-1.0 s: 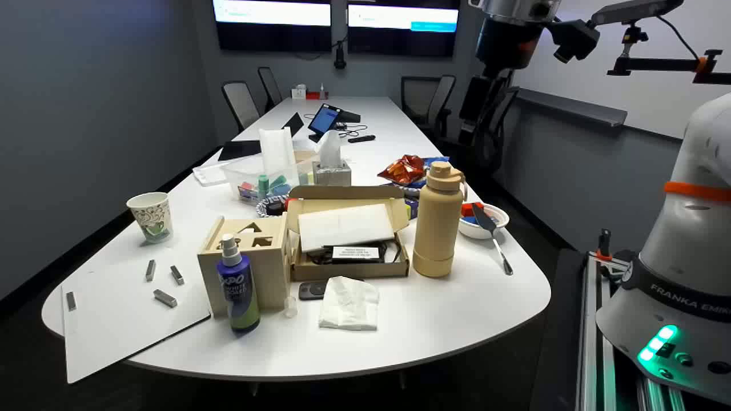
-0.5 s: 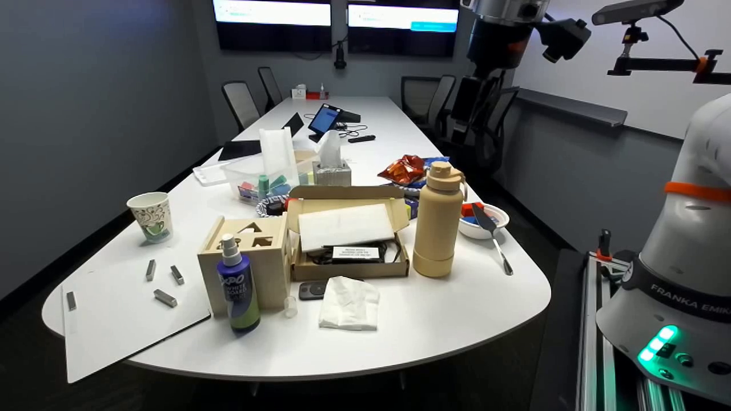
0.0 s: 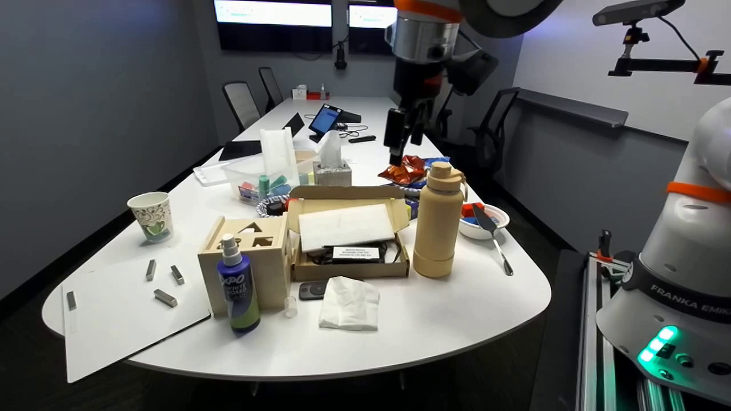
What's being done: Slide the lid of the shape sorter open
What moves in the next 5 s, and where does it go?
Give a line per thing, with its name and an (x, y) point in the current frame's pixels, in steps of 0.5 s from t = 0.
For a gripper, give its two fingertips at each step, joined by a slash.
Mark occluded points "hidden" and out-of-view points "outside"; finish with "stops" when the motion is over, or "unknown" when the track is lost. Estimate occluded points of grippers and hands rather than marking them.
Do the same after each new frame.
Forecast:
gripper: (414, 144)/(396, 164) (348, 158)/(332, 184) (315, 184)/(298, 212) (291, 193)/(273, 222) (284, 203)/(265, 233) (282, 209)/(264, 240) (282, 213)/(266, 244) (281, 211)/(265, 242) (283, 208)/(269, 238) (284, 203)/(269, 233) (286, 199)/(271, 228)

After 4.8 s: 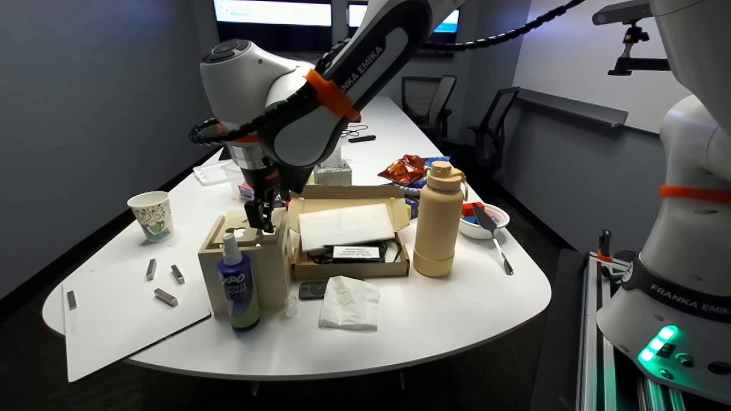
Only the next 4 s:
gripper: (285, 201)/(270, 230) (286, 197)/(271, 226) (285, 192)/(270, 220) (287, 190)/(272, 218) (288, 187)/(273, 214) (279, 178)/(260, 205) (275, 161)/(249, 181) (306, 159)/(280, 176) (328, 155)/(303, 170)

